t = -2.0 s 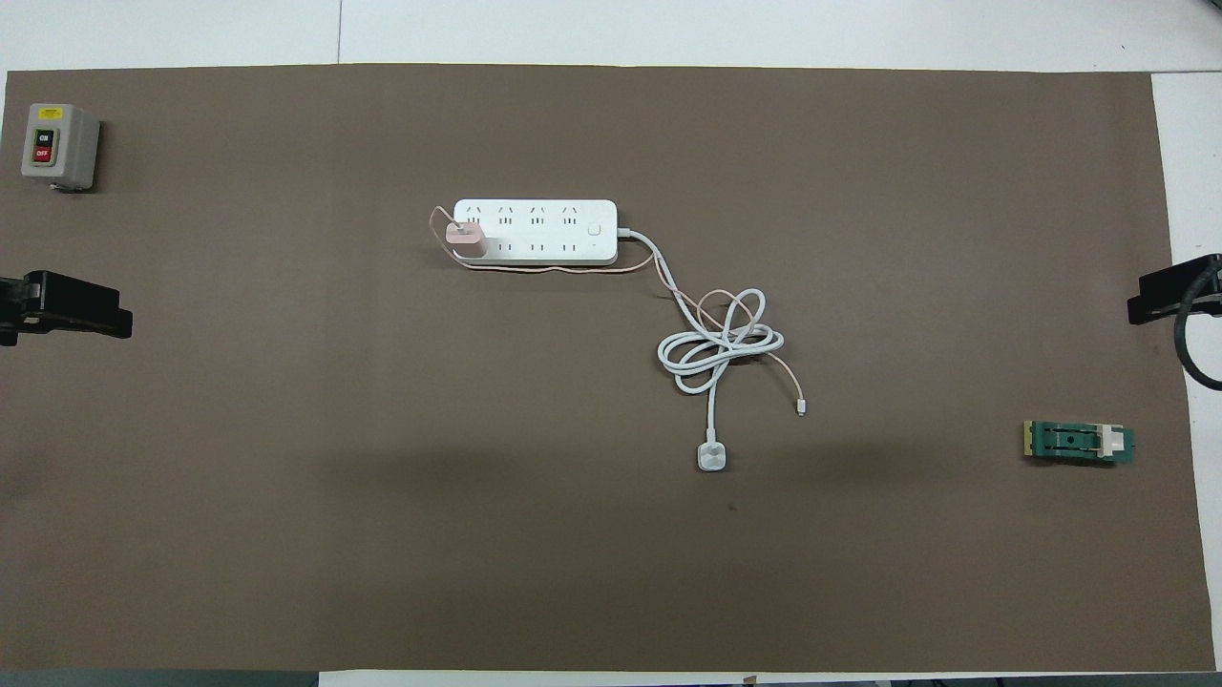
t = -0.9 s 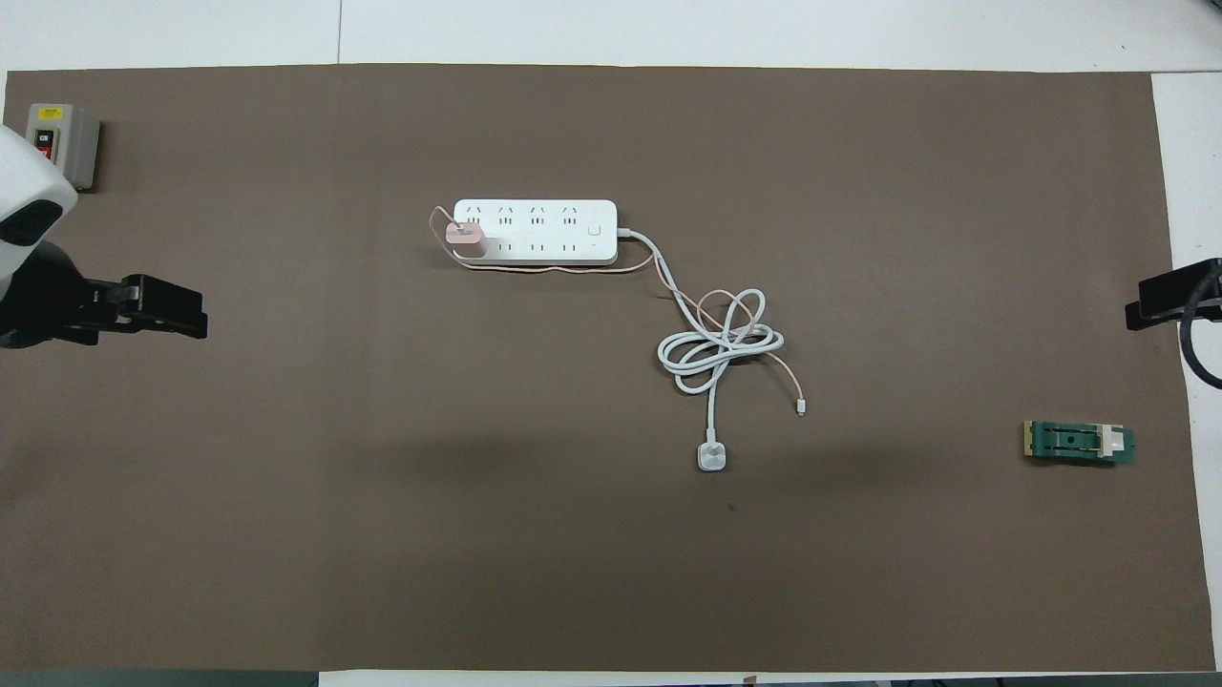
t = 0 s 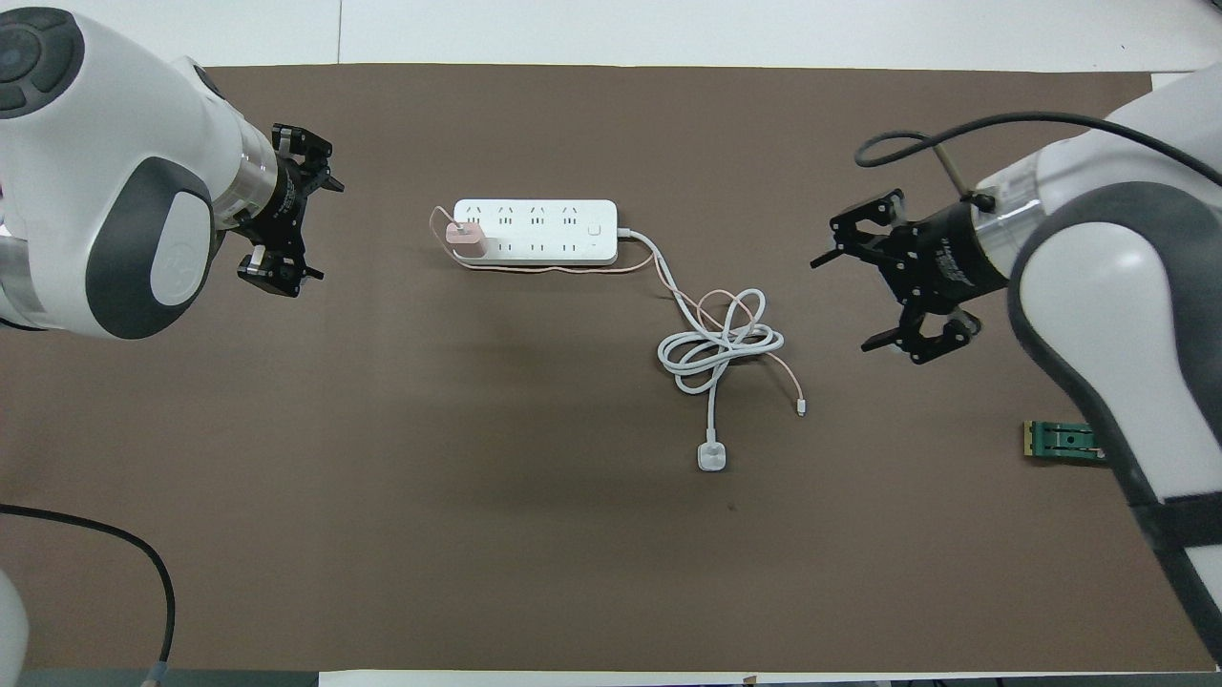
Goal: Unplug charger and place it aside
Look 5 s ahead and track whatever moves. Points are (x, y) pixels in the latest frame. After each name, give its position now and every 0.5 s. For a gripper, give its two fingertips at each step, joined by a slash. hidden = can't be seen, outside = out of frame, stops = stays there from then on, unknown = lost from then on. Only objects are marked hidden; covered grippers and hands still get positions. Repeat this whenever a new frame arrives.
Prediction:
pink charger: (464, 237) (464, 237) (464, 237) (464, 237) (464, 237) (464, 237) (464, 237) (464, 237) (464, 237) (460, 242) (441, 274)
robot's left gripper: (331, 189)/(313, 270) (361, 221)/(360, 296) (419, 235)/(423, 304) (428, 197)/(433, 265) (443, 188)/(449, 256) (469, 203)/(475, 268) (469, 218)/(473, 269) (470, 231)/(472, 251) (471, 231)/(471, 251) (467, 231)/(466, 252) (456, 249)/(450, 270)
robot's right gripper: (865, 340)/(818, 265) (716, 317)/(696, 243) (630, 292)/(624, 225) (594, 276)/(589, 213) (589, 265)/(583, 202) stops

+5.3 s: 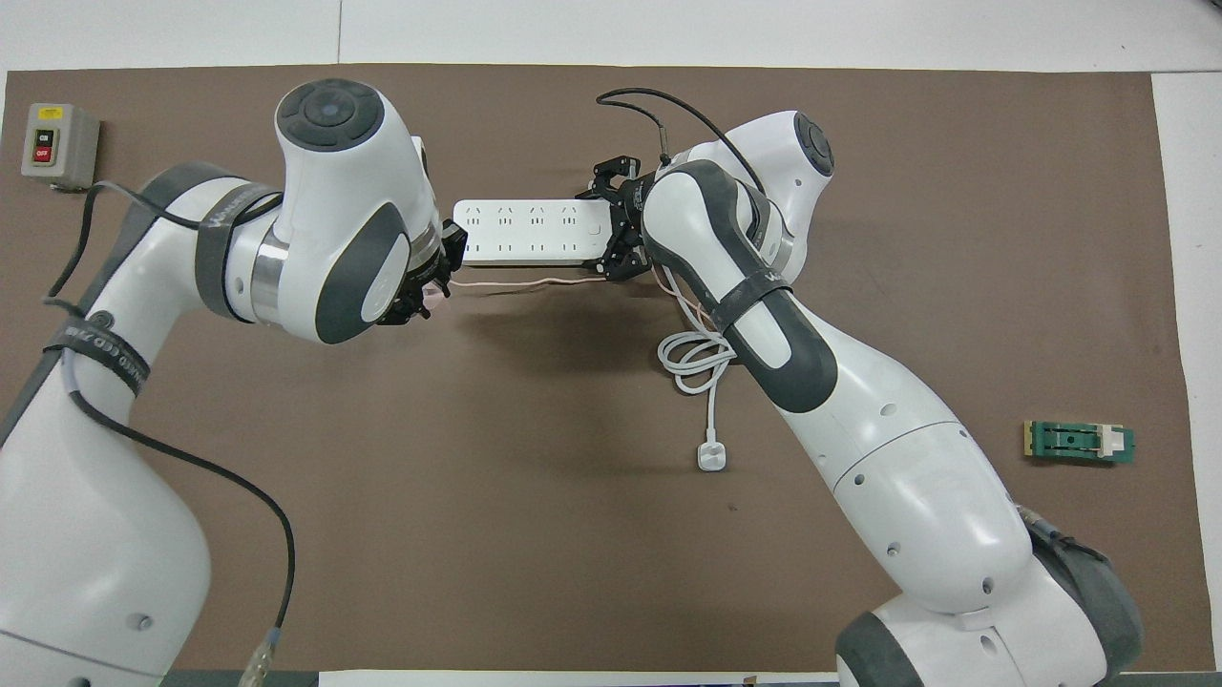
pink charger: (430, 292) (327, 345) (253, 393) (266, 440) (269, 459) (273, 435) stops
robot's left gripper: (439, 291)/(424, 307) (325, 338)/(301, 347) (253, 394)/(236, 398) (267, 441)/(255, 441) (267, 471)/(256, 471) (256, 464)/(227, 465) (217, 412)/(168, 422) (133, 381)/(53, 408) (88, 383)/outside (177, 343)/(73, 349) (186, 322)/(82, 325)
robot's right gripper: (587, 262)/(580, 203) (577, 263)/(570, 200) (634, 234)/(622, 163) (769, 215)/(739, 131) (1008, 224)/(932, 167) (1169, 212)/(1069, 201) outside/(1154, 308) outside/(1150, 325) outside/(1136, 320) stops

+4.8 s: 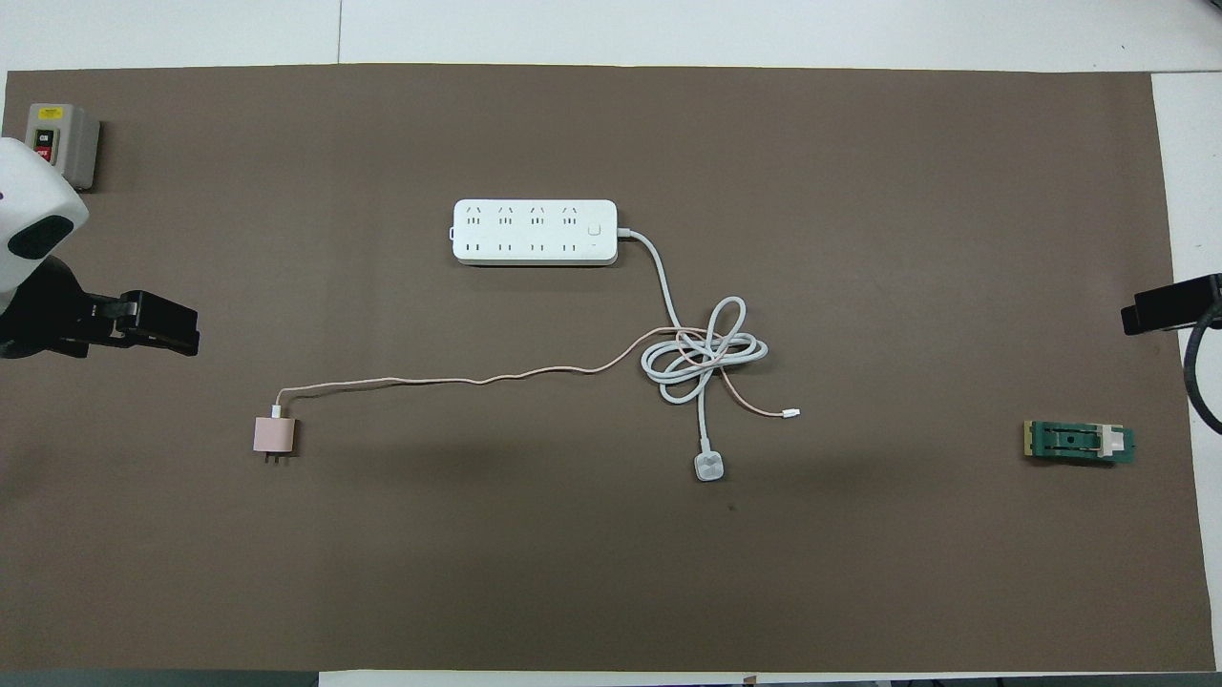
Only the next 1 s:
robot's left gripper: (187, 343)/(83, 347) (185, 310)/(81, 315) (188, 314)/(84, 328)

